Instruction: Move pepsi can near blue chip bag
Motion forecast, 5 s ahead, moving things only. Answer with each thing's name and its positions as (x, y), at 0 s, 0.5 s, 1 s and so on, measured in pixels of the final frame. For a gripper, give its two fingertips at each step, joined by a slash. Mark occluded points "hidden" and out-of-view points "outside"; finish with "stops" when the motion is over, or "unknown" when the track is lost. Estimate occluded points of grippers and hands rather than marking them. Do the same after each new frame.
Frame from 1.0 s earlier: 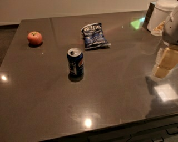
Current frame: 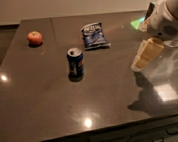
blue pepsi can: (75, 62) (75, 62) (75, 62) (75, 62) (75, 62) (75, 62) (75, 62) (76, 61) (80, 58) (89, 49) (94, 45)
robot gripper: (135, 69)/(140, 29) (117, 68)/(124, 30) (100, 67)/(108, 31) (87, 68)/(94, 33) (80, 70)/(86, 37) (75, 72)/(81, 39) (73, 71)/(77, 44) (72, 67)/(75, 49) (76, 61)/(78, 48) (85, 51)/(87, 39) (90, 46)/(93, 34)

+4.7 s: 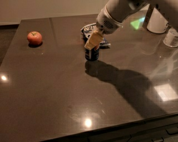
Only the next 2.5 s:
blue pepsi can: (92, 47) (96, 43) (97, 43) (98, 44) (99, 45) (99, 46)
robot gripper: (88, 48)/(90, 36) (92, 45)/(94, 33) (93, 44)/(95, 32) (94, 44)/(96, 33) (95, 45)/(97, 34) (93, 48)/(98, 31)

